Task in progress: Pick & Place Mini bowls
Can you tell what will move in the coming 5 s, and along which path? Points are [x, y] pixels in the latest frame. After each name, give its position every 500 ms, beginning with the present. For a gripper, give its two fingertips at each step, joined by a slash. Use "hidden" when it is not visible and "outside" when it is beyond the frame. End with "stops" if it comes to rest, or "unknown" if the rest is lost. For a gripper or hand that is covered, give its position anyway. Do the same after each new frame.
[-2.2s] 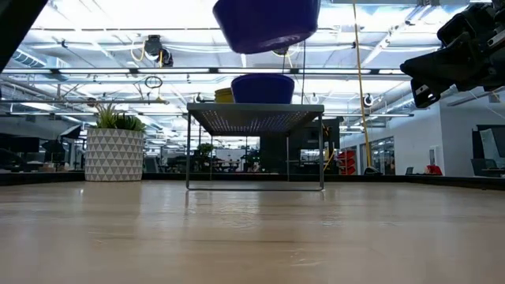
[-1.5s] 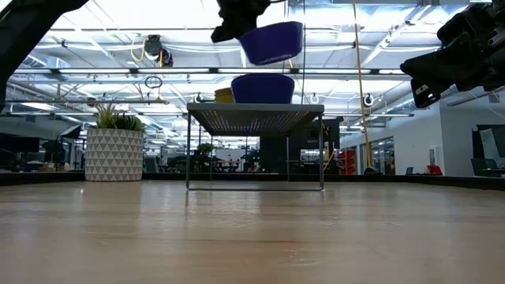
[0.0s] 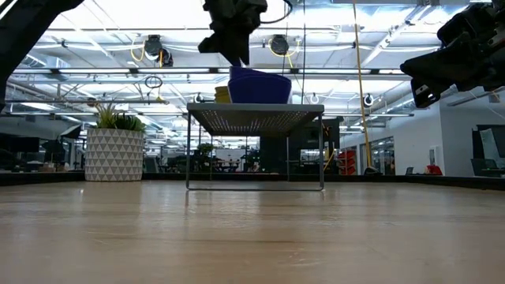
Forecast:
robot's left gripper: [243, 69]/[249, 64] [245, 44]/[250, 38] outside [277, 35]/[277, 35] [269, 63]/[269, 62] [270, 23]/[270, 23] outside outside outside outside [114, 45]/[110, 43]

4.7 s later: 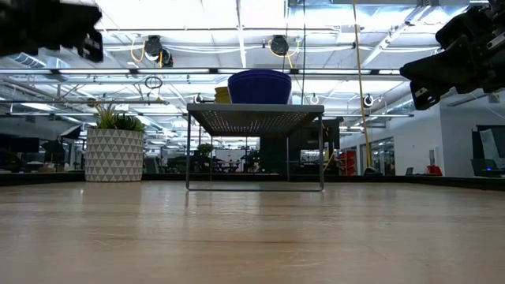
robot's left gripper: [109, 11]/[105, 9] [114, 47]/[110, 45] [114, 56]/[110, 54] stops

